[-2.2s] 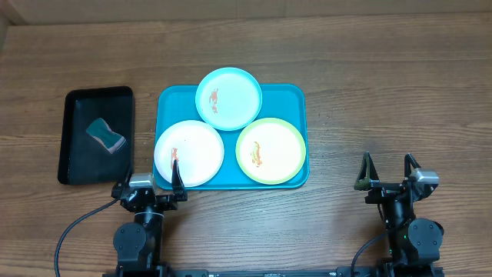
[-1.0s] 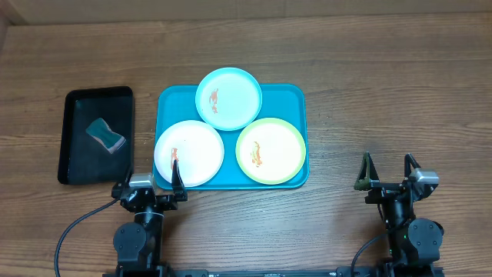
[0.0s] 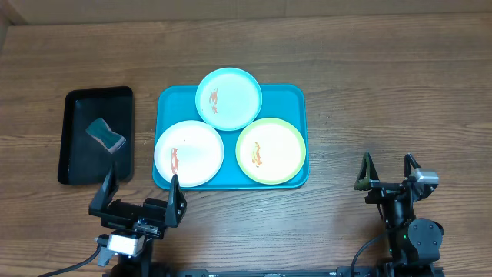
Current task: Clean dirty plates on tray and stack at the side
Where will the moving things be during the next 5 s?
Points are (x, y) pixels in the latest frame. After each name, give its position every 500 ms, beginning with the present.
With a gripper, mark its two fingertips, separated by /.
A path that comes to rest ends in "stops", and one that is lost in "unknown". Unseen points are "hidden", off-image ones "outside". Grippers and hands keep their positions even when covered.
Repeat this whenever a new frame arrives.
robot's left gripper: (117, 159)/(173, 171) (113, 89)/(167, 98) (122, 83)/(163, 75) (66, 112)/(99, 87) (94, 144)/(119, 118) (105, 154)/(126, 132) (113, 146)/(119, 140) (98, 145)/(123, 121) (99, 130)/(105, 124) (93, 152)/(120, 130) (106, 150)/(115, 143)

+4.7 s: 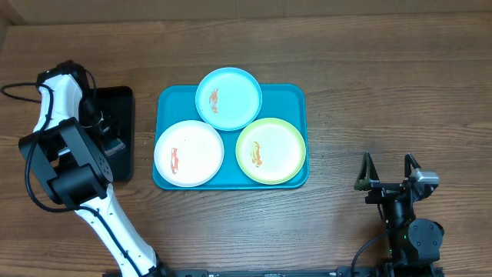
green sponge: (108, 139) (110, 144) (116, 149) (101, 125) hidden (101, 123) (101, 121) (105, 120) stops
black tray: (97, 135) (97, 135) (99, 135) (91, 127) (95, 125) stops
robot's left gripper: (103, 150)/(117, 139) (101, 160)/(129, 139) (117, 149)/(122, 145) (102, 133)/(125, 115) (110, 126)/(111, 125) (99, 131)/(125, 110) (101, 132)/(120, 117) (95, 136)/(123, 116) (94, 121)/(112, 108) (89, 121)/(114, 103) (93, 111)/(101, 106)

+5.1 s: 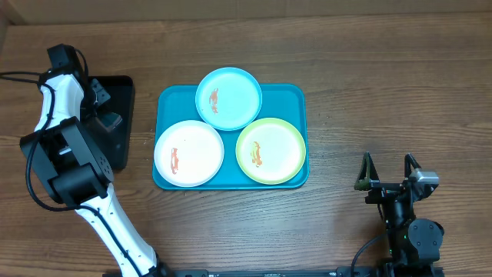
green sponge: (105, 117) (107, 119) (105, 121) (104, 120) (104, 119) (105, 121) (104, 124) (105, 125) (104, 122) (91, 106) (83, 92)
robot's left gripper: (96, 110)/(98, 108) (93, 132)/(118, 114) (96, 135)/(123, 115) (110, 128)/(113, 126) (83, 123)/(111, 103) (88, 121)/(105, 110) (108, 130)/(110, 129) (92, 131)/(119, 111) (104, 124)/(105, 124) (82, 94)/(82, 94) (103, 117)/(104, 117)

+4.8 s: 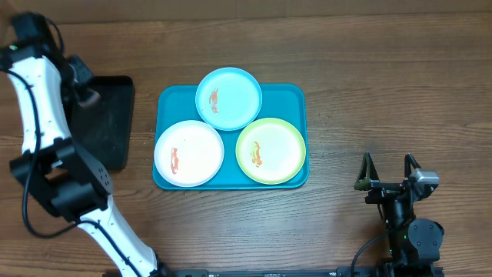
green sponge: (85, 93) (80, 91) (83, 100) (117, 103) (156, 119) (187, 149) (193, 155) stops
robot's left gripper: (82, 89)/(83, 89) (84, 96)/(84, 96) (106, 131)/(106, 131) (84, 79)/(84, 79) (191, 138)/(192, 138) (182, 154)/(213, 147) (158, 104)/(191, 93) (120, 102)/(153, 78) (120, 102)/(153, 78) (121, 109)/(154, 85) (127, 109)/(161, 85)
robot's right gripper: (366, 153)/(406, 155) (366, 153)/(406, 155) (366, 153)/(406, 155) (366, 153)/(406, 155) (366, 153)/(406, 155) (366, 153)/(406, 155) (367, 153)/(406, 155) (382, 159)/(425, 144) (380, 102)/(431, 95) (278, 58)/(300, 53) (230, 114)/(248, 112)

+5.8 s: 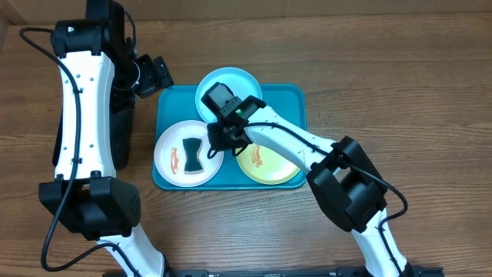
green sponge: (193, 155) (193, 155) (194, 155) (197, 153) (196, 155) (196, 155) (193, 157) (185, 158) (183, 150) (199, 145) (198, 154)
light blue plate: (228, 99) (228, 99) (229, 98) (231, 95) (231, 95) (231, 95) (231, 95) (231, 95) (234, 94) stops
robot's left gripper: (137, 107)/(171, 88) (140, 109)/(171, 94) (158, 125)/(181, 116) (176, 140)/(198, 132) (189, 147)/(203, 142) (187, 154)/(200, 150) (193, 152)/(195, 151) (177, 155)/(178, 155) (175, 143)/(175, 143) (216, 136)/(216, 136) (190, 157)/(190, 157)
robot's right gripper: (217, 144)/(226, 142) (221, 146)/(228, 145) (224, 145)/(225, 145) (226, 144)/(227, 144) (226, 146)/(226, 146) (226, 146)/(226, 146) (226, 146)/(226, 146) (227, 149)/(227, 149) stops

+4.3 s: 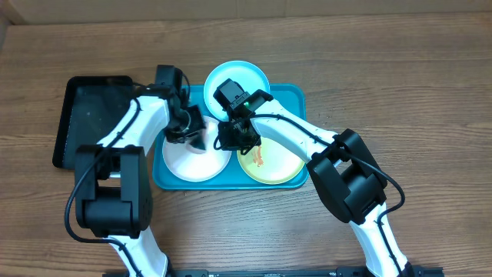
green sponge: (196, 140) (203, 154) (180, 147) (151, 138) (124, 134) (97, 130) (82, 128) stops
white plate: (197, 148) (196, 153) (194, 154) (192, 147) (191, 129) (189, 111) (192, 96) (200, 87) (302, 77) (354, 90) (354, 102)
robot's left gripper: (200, 133)/(201, 133) (208, 147)/(208, 147) (162, 157)/(162, 157) (150, 103)/(150, 102) (88, 112)/(88, 112) (71, 122)/(71, 121) (71, 122)/(72, 122) (72, 123)/(72, 123) stops
robot's right gripper: (231, 147)/(231, 147) (230, 149)/(230, 149) (228, 150)/(228, 150) (228, 149)/(229, 149) (226, 99)/(226, 99) (210, 82)/(210, 82) (202, 86)/(202, 86) (235, 79)/(235, 79) (352, 66)/(352, 66) (381, 104)/(391, 110) (323, 88)/(353, 99)

